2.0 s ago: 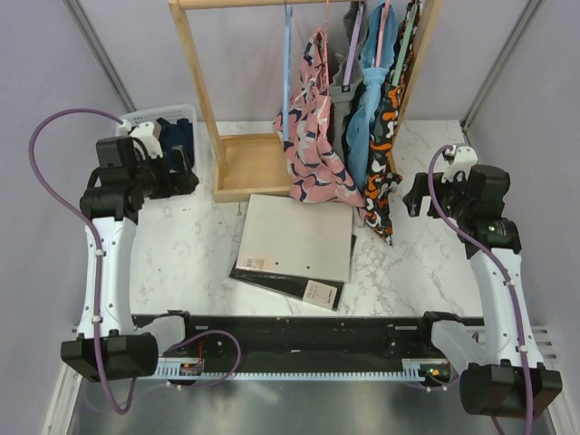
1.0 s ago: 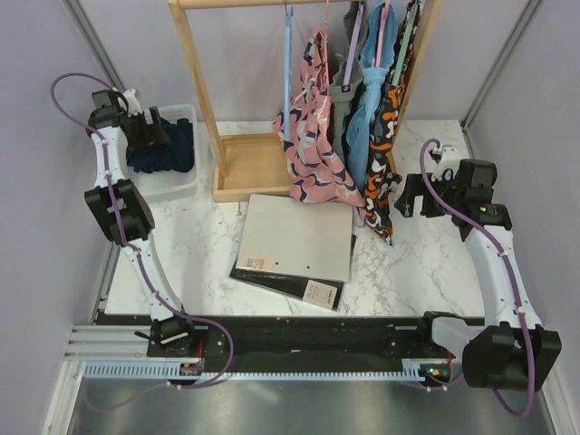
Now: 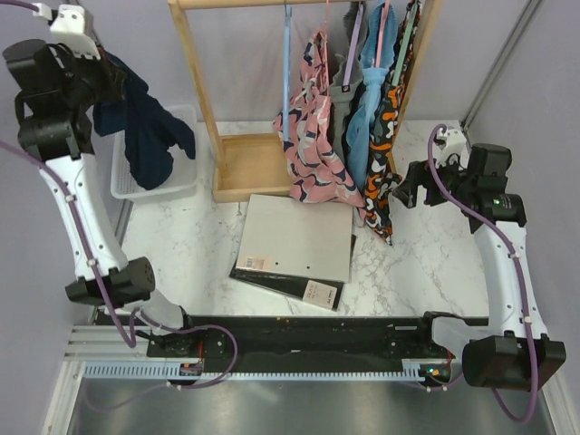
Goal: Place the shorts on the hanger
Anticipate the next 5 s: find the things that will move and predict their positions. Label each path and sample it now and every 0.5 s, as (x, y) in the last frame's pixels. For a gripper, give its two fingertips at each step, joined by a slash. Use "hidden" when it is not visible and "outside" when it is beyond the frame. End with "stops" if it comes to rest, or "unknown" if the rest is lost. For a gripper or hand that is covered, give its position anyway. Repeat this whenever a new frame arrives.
navy blue shorts: (143, 125) (168, 149) (197, 203) (215, 219) (232, 235) (237, 244) (238, 244) (252, 248) (285, 217) (285, 251) (283, 257)
robot's left gripper: (124, 69)/(124, 69) (98, 32)/(98, 32) (163, 92)/(163, 92) (204, 70)/(204, 70) (183, 146)/(183, 146) (174, 182)/(196, 184) (271, 194)/(282, 217) (284, 207)/(284, 207) (272, 170)/(272, 170) (250, 256)/(252, 264) (248, 244)/(252, 278)
robot's right gripper: (394, 191)/(421, 183) (394, 169)/(419, 151) (392, 179)/(416, 161) (390, 179)/(414, 164) (389, 189)/(412, 173) (381, 209)/(401, 198) (379, 207)/(398, 200) (378, 210)/(395, 206) (378, 195)/(392, 194) (357, 225)/(367, 222) (320, 245)/(326, 240)

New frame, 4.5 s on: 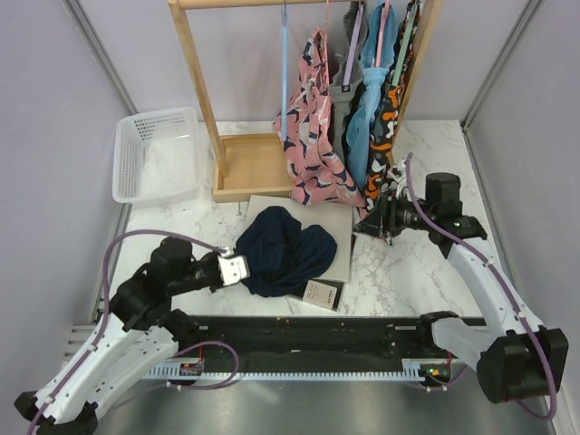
navy blue shorts: (285, 251) (283, 257) (280, 263) (279, 266) (284, 249) (284, 245) (274, 225) (261, 187) (286, 243) stops
light blue hanger: (285, 73) (286, 73) (288, 73) (289, 73) (293, 73) (290, 73) (289, 73) (296, 71) (291, 71) (294, 71) (298, 71)
robot's left gripper: (246, 257)/(249, 269) (250, 244)/(253, 278) (245, 250)/(254, 284) (238, 245)/(251, 276) (254, 230)/(263, 264) (291, 247)/(290, 263) (235, 202)/(235, 202) (200, 135)/(200, 135) (230, 205)/(230, 205) (235, 217)/(248, 232) (257, 236)/(262, 260)
robot's right gripper: (354, 228)/(363, 224) (317, 247)/(323, 241) (287, 279)/(292, 265) (286, 261)/(286, 261) (286, 199)/(286, 199) (292, 201)/(292, 201) (314, 178)/(314, 178) (361, 105)/(361, 105) (344, 222)/(344, 222) (339, 239)/(339, 239) (338, 240)/(338, 240)

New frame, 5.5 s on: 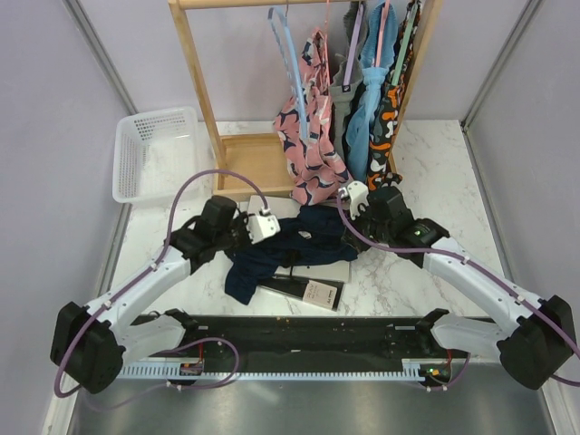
light blue hanger: (293, 71) (293, 71) (297, 71) (293, 71) (293, 71) (294, 71) (290, 71) (295, 71) (296, 71) (296, 71) (295, 108)
robot's left gripper: (248, 232)/(250, 239) (251, 220)/(257, 234) (249, 228)/(249, 228) (254, 246)/(256, 249) (250, 205)/(263, 228) (238, 186)/(261, 210) (232, 182)/(258, 203) (232, 184)/(257, 204) (233, 185)/(258, 205) (234, 186)/(259, 205) (235, 196)/(259, 215)
robot's right gripper: (344, 238)/(344, 238) (344, 239)/(344, 239) (359, 231)/(359, 231) (348, 249)/(359, 238) (341, 219)/(360, 192) (303, 102)/(330, 87) (283, 86)/(304, 79) (285, 93)/(297, 89) (288, 89)/(290, 89) (286, 82)/(287, 81) (295, 131)/(296, 130)

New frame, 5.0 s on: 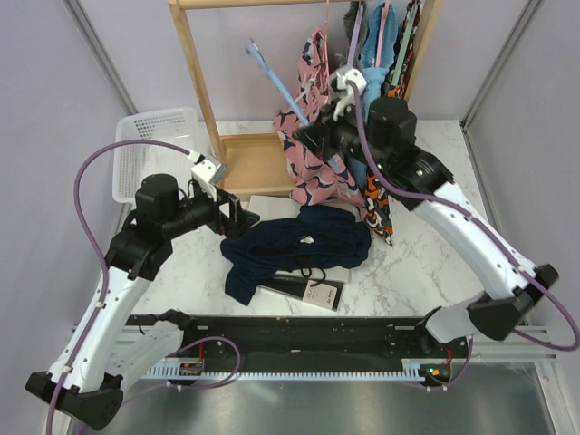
light blue hanger: (295, 108) (308, 209) (296, 256) (309, 263) (312, 257) (311, 257) (311, 256) (338, 256) (347, 249) (343, 240) (339, 242)
robot's left gripper: (235, 196)/(259, 216) (217, 221)/(239, 254) (234, 228)/(245, 262) (251, 254)/(251, 255) (250, 250)/(251, 252) (253, 246)/(253, 248) (254, 249)/(254, 251) (231, 230)/(243, 252) (249, 236)/(257, 254) (250, 236)/(256, 246) (254, 239)/(254, 239)
robot's right gripper: (295, 131)/(296, 130) (331, 235)/(332, 234) (346, 281)/(346, 279) (349, 288)/(347, 272) (325, 257)/(325, 221) (301, 264)/(299, 239) (303, 246)/(303, 246) (338, 252)/(338, 252) (353, 242)/(353, 242) (347, 236)/(347, 236) (340, 237)/(340, 237)

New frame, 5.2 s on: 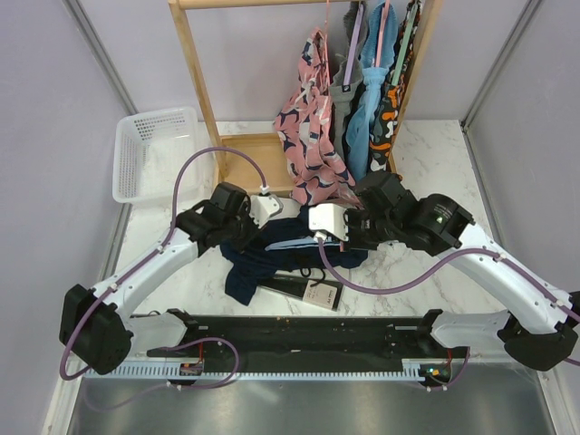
light blue hanger: (337, 243) (324, 238) (311, 234) (314, 237) (318, 240) (312, 238) (308, 249) (307, 269) (304, 274) (306, 271) (302, 257)
robot's left gripper: (254, 238)/(254, 238) (258, 231)/(258, 231) (258, 227)/(258, 227) (258, 221)/(258, 221) (262, 224)/(269, 229) (229, 199)/(239, 231) (258, 232)/(256, 243) (259, 252)/(259, 256) (259, 258)/(259, 263) stops
robot's right gripper: (341, 238)/(341, 238) (331, 231)/(331, 231) (309, 232)/(309, 232) (309, 227)/(309, 227) (294, 233)/(294, 233) (290, 230)/(290, 230) (285, 234)/(285, 234) (311, 225)/(320, 197) (335, 258)/(341, 245) (323, 257)/(330, 247) (325, 250)/(325, 250)

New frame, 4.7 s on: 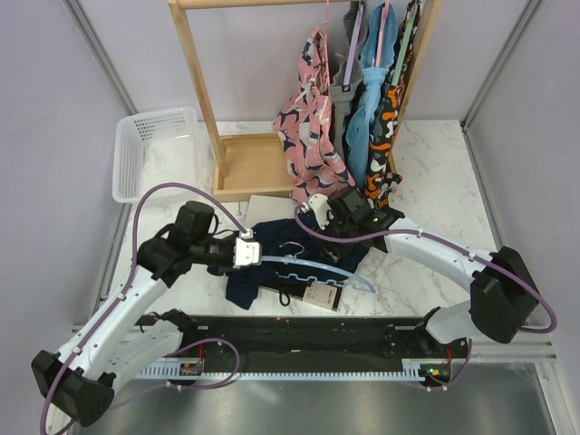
navy blue shorts: (290, 255) (288, 254) (289, 251) (287, 250) (286, 248) (285, 248) (285, 249) (286, 248) (287, 248) (295, 242) (301, 238)
light blue hanger: (306, 270) (299, 248) (298, 242) (292, 231) (287, 227) (287, 227) (288, 227) (291, 226) (292, 226) (306, 216) (316, 210)
robot's left gripper: (261, 258)/(260, 263) (250, 248)/(251, 253) (242, 245)/(244, 250) (238, 239)/(239, 243) (240, 230)/(242, 234) (242, 228)/(244, 233) (248, 226)/(250, 231) (249, 226)/(250, 231) (247, 225)/(249, 229) (231, 217)/(237, 229) (248, 200)/(253, 222)
robot's right gripper: (322, 256)/(329, 246) (336, 242)/(336, 242) (352, 232)/(352, 232) (367, 233)/(367, 233) (363, 218)/(363, 218) (343, 210)/(354, 194) (305, 222)/(311, 194) (283, 229)/(286, 205) (283, 224)/(283, 224) (305, 204)/(305, 204) (306, 206)/(306, 206)

